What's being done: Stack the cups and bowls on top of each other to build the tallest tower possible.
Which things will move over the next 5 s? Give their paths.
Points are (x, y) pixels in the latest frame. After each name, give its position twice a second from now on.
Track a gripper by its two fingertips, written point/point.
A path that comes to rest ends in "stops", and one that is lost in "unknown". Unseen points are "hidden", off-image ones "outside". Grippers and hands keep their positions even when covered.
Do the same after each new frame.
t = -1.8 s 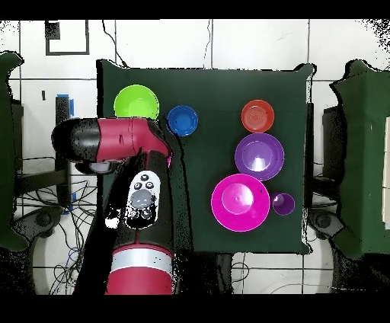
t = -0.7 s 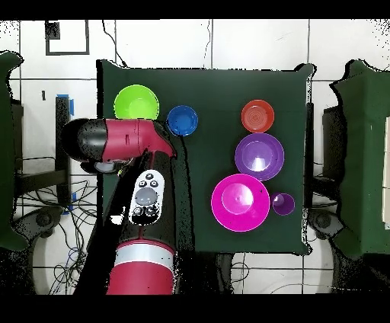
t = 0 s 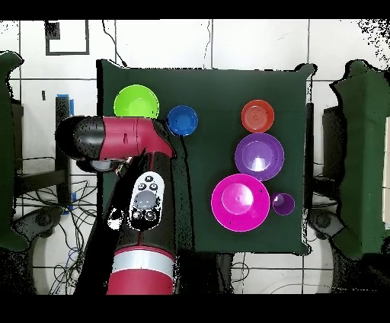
gripper: (126, 156)/(126, 156) (120, 159)/(120, 159) (116, 161)/(116, 161) (118, 162)/(118, 162) (120, 169)/(120, 169) (123, 164)/(123, 164) (123, 164)/(123, 164) (123, 165)/(123, 165) (118, 165)/(124, 167) (114, 167)/(126, 169) (116, 175)/(128, 178)

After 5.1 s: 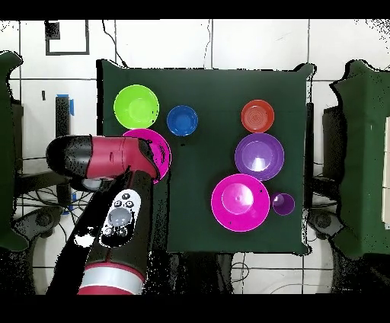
small blue bowl: (182, 121) (182, 121) (182, 121) (182, 121) (182, 121) (182, 121) (182, 121) (182, 121) hidden (184, 124) (191, 123)
gripper: (116, 177)/(128, 180) (113, 180)/(126, 184) (147, 165)/(160, 170) (209, 169)/(221, 175) (226, 187)/(238, 192) (216, 183)/(227, 188) (196, 171)/(208, 174) (186, 152)/(197, 154) (180, 132)/(191, 134) (186, 123)/(197, 124) (192, 124)/(203, 125)

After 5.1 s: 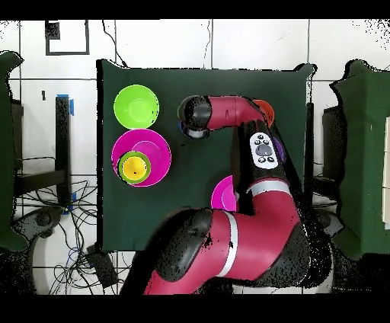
small blue bowl: (193, 123) (193, 126) (188, 125) (186, 123) (182, 127) (183, 137) (170, 141) (134, 153) (116, 165) (116, 174) (113, 175)
gripper: (193, 125)/(204, 127) (195, 126)/(206, 128) (199, 127)/(202, 128) (199, 123)/(199, 123) (194, 129)/(194, 129) (197, 140)/(197, 140) (182, 144)/(182, 144) (151, 154)/(151, 154) (130, 165)/(130, 165) (130, 175)/(130, 175) (132, 178)/(132, 178)

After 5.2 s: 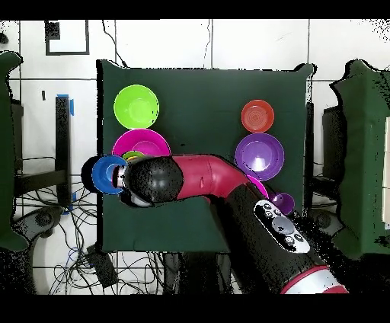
small blue bowl: (112, 175) (113, 172) (124, 168) (131, 161) (134, 158) (136, 159) (136, 161) (135, 163) (135, 166) (137, 168) (137, 168)
gripper: (128, 176)/(128, 176) (128, 174)/(128, 174) (141, 169)/(141, 169) (147, 162)/(147, 162) (149, 158)/(149, 158) (151, 160)/(151, 160) (151, 161)/(151, 161) (149, 164)/(149, 164) (150, 165)/(150, 165) (153, 167)/(153, 167) (153, 167)/(153, 167)

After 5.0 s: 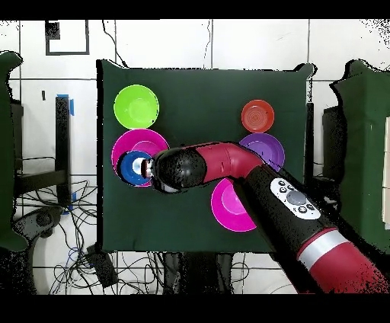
green cup: hidden (135, 168) (135, 168) (139, 167) (146, 161) (154, 153) stops
yellow cup: hidden hidden hidden hidden (149, 159) (155, 148) stops
gripper: (153, 167)/(153, 167) (148, 167)/(158, 167) (146, 168)/(158, 168) (146, 168)/(159, 168) (145, 169)/(158, 169) (141, 170)/(154, 170) (140, 170)/(154, 170) (140, 169)/(153, 168) (138, 167)/(151, 166) (137, 169)/(149, 168) (142, 165)/(153, 164)

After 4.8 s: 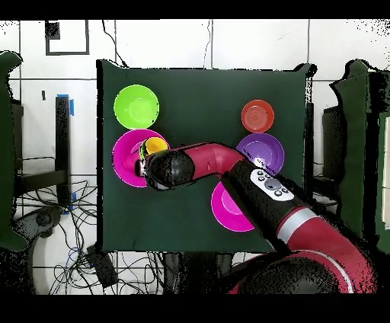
large pink bowl: (141, 157) (141, 157) (141, 158) (139, 160) (139, 160) (139, 160) (140, 162) (142, 164) (146, 168) (151, 169) (164, 161)
green cup: (154, 154) (154, 154) (153, 154) (153, 157) (152, 157) hidden (152, 174) hidden (172, 161) (175, 160) (187, 160)
yellow cup: (155, 149) (155, 149) (155, 150) (155, 152) (154, 153) hidden hidden hidden (179, 167) (181, 166) (191, 166)
gripper: (140, 166)/(152, 165) (141, 165)/(152, 164) (134, 164)/(146, 164) (133, 161)/(135, 161) (132, 161)/(135, 160) (134, 171)/(136, 170) (139, 176)/(141, 176) (150, 168)/(152, 168) (155, 160)/(157, 160) (160, 161)/(162, 161) (171, 156)/(173, 157)

